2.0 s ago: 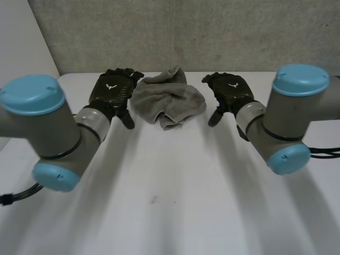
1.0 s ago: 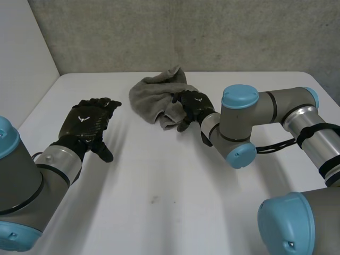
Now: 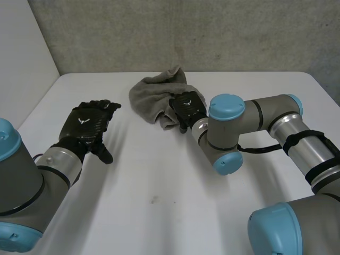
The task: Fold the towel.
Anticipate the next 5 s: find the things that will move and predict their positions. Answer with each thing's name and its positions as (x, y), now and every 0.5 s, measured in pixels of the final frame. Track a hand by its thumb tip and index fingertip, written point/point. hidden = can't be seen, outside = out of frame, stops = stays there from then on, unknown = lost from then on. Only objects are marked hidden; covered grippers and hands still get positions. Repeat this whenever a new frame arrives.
gray towel: (166, 98) (166, 98) (166, 98) (164, 103) (161, 108) (160, 109) (160, 110) (163, 120) (174, 142) (188, 155) (193, 155)
left robot hand: (110, 161)/(120, 106) (110, 156)/(120, 100) (113, 124)/(121, 66) (112, 122)/(122, 54) (112, 119)/(123, 43) (114, 119)/(120, 50) (115, 123)/(121, 60) (119, 137)/(125, 80) (132, 169)/(143, 117) (155, 186)/(169, 138) (172, 170)/(183, 132)
right robot hand: (183, 131)/(171, 106) (188, 123)/(173, 84) (222, 125)/(206, 71) (232, 122)/(217, 66) (242, 119)/(228, 60) (201, 130)/(189, 91) (177, 137)/(166, 115) (182, 153)/(167, 134) (212, 178)/(191, 153) (243, 169)/(225, 142) (252, 148)/(238, 128)

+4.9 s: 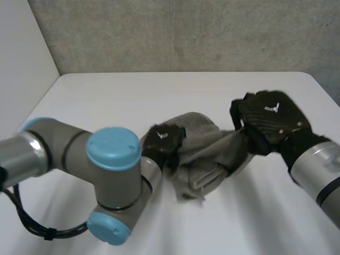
gray towel: (194, 154) (190, 158) (186, 161) (184, 164) (185, 166) (181, 140) (161, 137) (158, 146) (173, 146) (186, 147) (185, 145)
left robot hand: (172, 172)/(184, 134) (169, 164)/(182, 120) (167, 156)/(179, 106) (162, 154)/(173, 108) (155, 161)/(162, 134) (118, 119)/(128, 101) (100, 90)/(111, 78) (113, 118)/(123, 104) (125, 150)/(135, 121) (131, 162)/(140, 128) (116, 142)/(122, 119)
right robot hand: (252, 149)/(237, 128) (255, 144)/(243, 126) (258, 139)/(249, 123) (261, 136)/(254, 123) (263, 139)/(256, 126) (290, 105)/(278, 89) (265, 90)/(251, 74) (248, 113)/(236, 100) (274, 127)/(264, 114) (295, 131)/(286, 118) (305, 124)/(296, 111)

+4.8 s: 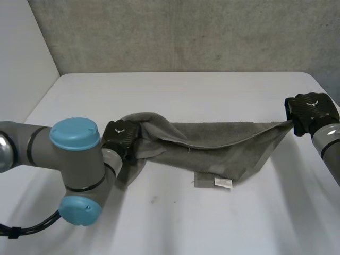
gray towel: (191, 148) (176, 140) (169, 117) (172, 72) (176, 53) (184, 120) (184, 124) (184, 124) (181, 124) (178, 125) (176, 127)
left robot hand: (133, 162)/(139, 137) (91, 113)/(97, 92) (67, 72)/(72, 56) (68, 46)/(74, 31) (74, 46)/(80, 34) (98, 139)/(106, 122) (109, 170)/(126, 123) (105, 172)/(118, 133) (94, 161)/(107, 124) (84, 151)/(95, 116) (77, 147)/(87, 116)
right robot hand: (298, 133)/(290, 120) (317, 111)/(305, 97) (320, 86)/(308, 71) (301, 57)/(290, 42) (284, 59)/(273, 45) (274, 162)/(263, 151) (276, 166)/(265, 156) (277, 168)/(266, 158) (280, 162)/(269, 151) (284, 155)/(272, 143) (289, 146)/(277, 135)

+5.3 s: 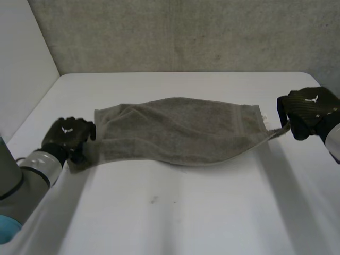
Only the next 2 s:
left robot hand: (81, 161)/(93, 138) (89, 178)/(99, 152) (89, 187)/(101, 155) (90, 180)/(100, 156) (90, 171)/(98, 156)
right robot hand: (299, 137)/(284, 125) (314, 135)/(302, 123) (313, 140)/(302, 128) (312, 143)/(301, 131) (311, 143)/(301, 132)

